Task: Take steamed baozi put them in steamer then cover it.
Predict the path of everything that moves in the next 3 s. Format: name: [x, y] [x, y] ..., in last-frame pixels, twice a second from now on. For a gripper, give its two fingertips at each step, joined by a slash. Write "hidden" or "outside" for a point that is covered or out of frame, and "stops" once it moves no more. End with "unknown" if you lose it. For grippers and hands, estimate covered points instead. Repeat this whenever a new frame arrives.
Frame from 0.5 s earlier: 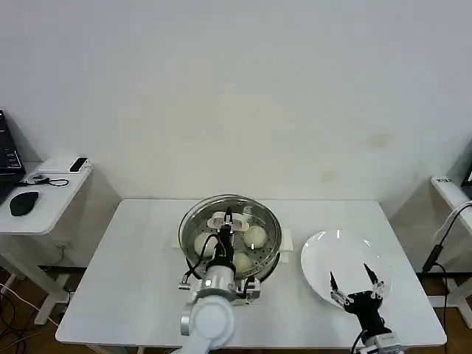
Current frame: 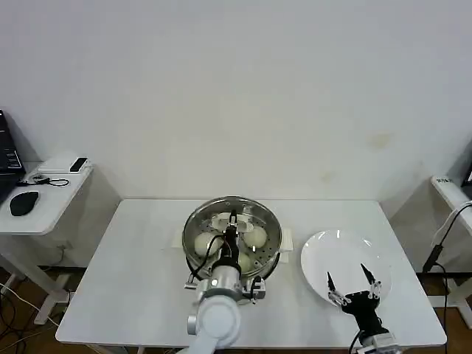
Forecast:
robot's left gripper: [239, 214]/[239, 214] [237, 216]/[237, 216] [239, 215]/[239, 215] [237, 208]/[238, 227] [225, 211]/[229, 231] [191, 215]/[210, 233] [131, 237]/[165, 241]
robot's right gripper: [331, 269]/[359, 262] [328, 269]/[356, 262] [326, 269]/[354, 263] [323, 270]/[351, 263] [323, 272]/[351, 265] [325, 274]/[353, 267] [325, 277]/[352, 270]

